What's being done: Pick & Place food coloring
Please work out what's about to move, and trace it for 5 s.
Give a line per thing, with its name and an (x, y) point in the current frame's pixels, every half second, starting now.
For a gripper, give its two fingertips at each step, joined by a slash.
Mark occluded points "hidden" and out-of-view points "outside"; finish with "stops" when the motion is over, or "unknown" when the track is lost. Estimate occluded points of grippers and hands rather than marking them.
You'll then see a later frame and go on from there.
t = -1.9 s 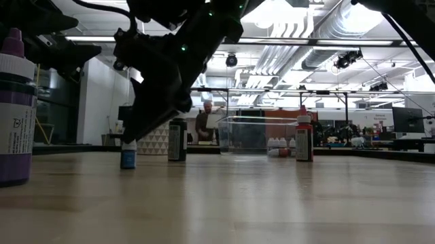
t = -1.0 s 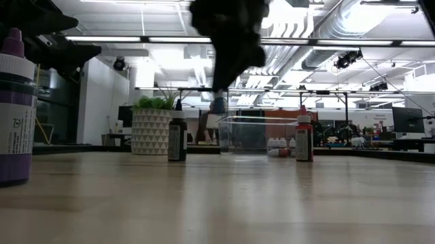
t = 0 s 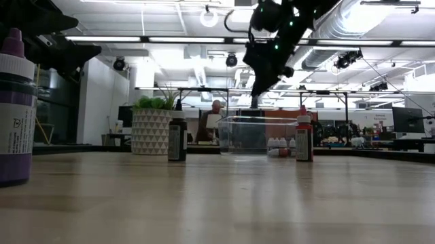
small blue food coloring bottle: (254, 104) (257, 130) (259, 138) (262, 142) (260, 145) (255, 150) stops
robot's right gripper: (252, 95)/(253, 95) (255, 124)/(257, 124) (256, 136)/(258, 136) (260, 137)/(263, 136) (259, 137)/(264, 137) (255, 132)/(262, 132) (257, 89)/(265, 91) (290, 81)/(299, 86) (297, 103)/(309, 107) (294, 117)/(307, 119) (299, 121)/(311, 122)

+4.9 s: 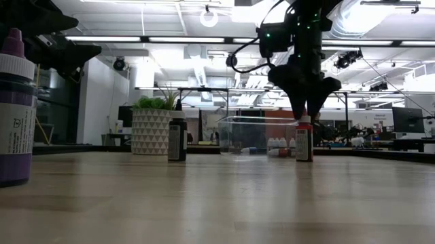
red food coloring bottle: (304, 138) (305, 138) (293, 122) (261, 84) (241, 73) (237, 103) (234, 132) stops
robot's right gripper: (298, 121)/(310, 122) (301, 121)/(309, 122) (298, 114)/(304, 115) (258, 60)/(262, 64) (243, 49)/(248, 53) (241, 88)/(246, 90) (234, 116)/(239, 116) (235, 120)/(240, 120) (235, 120)/(241, 120) (233, 119)/(239, 121) (238, 123)/(244, 124)

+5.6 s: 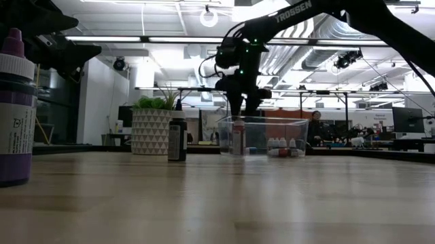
black food coloring bottle: (177, 135) (177, 135) (177, 135) (177, 135) (177, 135) (177, 135) (178, 135) (179, 135) (170, 110) (167, 70) (195, 58)
robot's right gripper: (235, 120)/(246, 121) (231, 83)/(240, 86) (224, 55)/(222, 64) (204, 71)/(200, 77) (190, 95)/(189, 102) (178, 111)/(179, 116) (176, 115)/(178, 119) (178, 117)/(179, 119) (173, 98)/(174, 100) (170, 52)/(171, 55) (188, 41)/(192, 42)

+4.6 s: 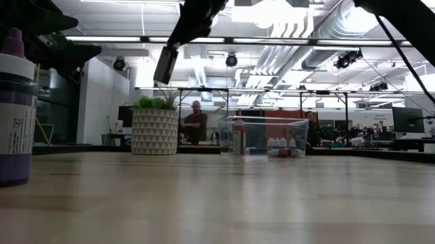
black food coloring bottle: (167, 62) (202, 57) (236, 70) (257, 90) (256, 118) (259, 123) (258, 129) (257, 135) stops
robot's right gripper: (171, 45)/(172, 48) (198, 43)/(202, 43) (241, 57)/(246, 56) (254, 80)/(259, 80) (251, 106)/(257, 106) (257, 112)/(263, 113) (255, 119)/(261, 120) (253, 126)/(260, 126) (251, 121)/(259, 121) (247, 97)/(257, 98) (214, 36)/(221, 42)

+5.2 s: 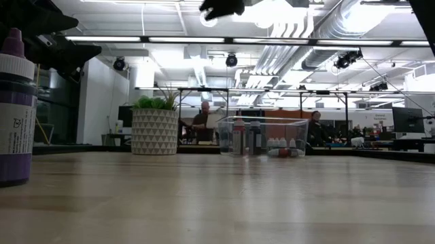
purple food coloring bottle: (14, 115) (14, 115) (14, 115) (14, 115) (14, 115) (14, 115) (14, 115) (14, 115) (16, 97) (43, 47) (81, 2)
robot's right gripper: (201, 14)/(207, 22) outside outside outside (38, 28)/(63, 54) outside/(23, 73) outside/(13, 71) outside/(10, 72) outside/(15, 69) outside outside

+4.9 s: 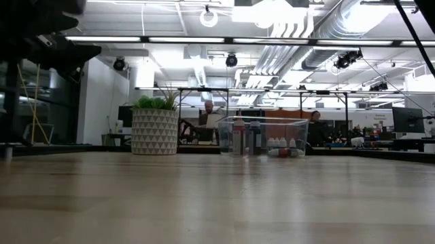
purple food coloring bottle: (71, 2) (122, 3) (201, 12) (245, 39) (250, 65) (255, 90) (260, 111) (262, 124) (263, 130) (262, 133) (260, 136)
robot's right gripper: outside outside outside (239, 25)/(241, 26) (251, 55)/(255, 55) (253, 83)/(259, 84) (254, 100)/(261, 101) (258, 111)/(264, 112) (258, 117)/(264, 118) (255, 122)/(262, 123) (254, 122)/(264, 124)

